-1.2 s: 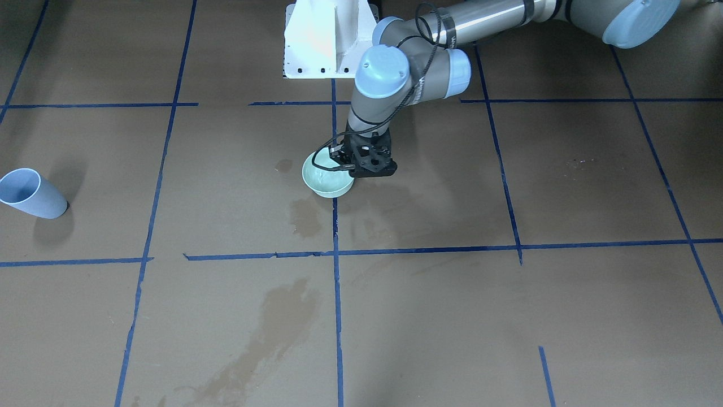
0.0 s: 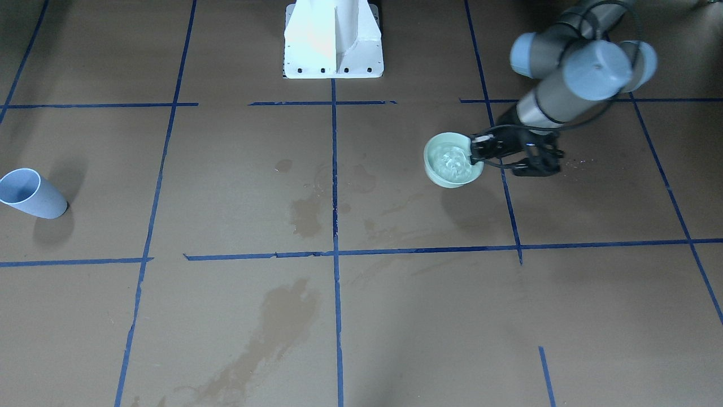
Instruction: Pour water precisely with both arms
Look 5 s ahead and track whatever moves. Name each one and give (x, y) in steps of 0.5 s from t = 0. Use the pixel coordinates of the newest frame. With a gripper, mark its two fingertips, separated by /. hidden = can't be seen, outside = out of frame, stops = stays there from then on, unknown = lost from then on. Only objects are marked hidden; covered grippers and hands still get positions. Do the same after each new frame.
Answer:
pale green bowl: (453, 161) (509, 166) (565, 172) (592, 172) (599, 170) stops
robot's left gripper: (482, 163)/(481, 163) (545, 169)/(544, 169) (593, 178)/(592, 178) (613, 178)/(612, 177) (618, 175)/(617, 174) (618, 175)/(616, 174) (636, 179)/(613, 174) (707, 180)/(669, 172) outside outside outside

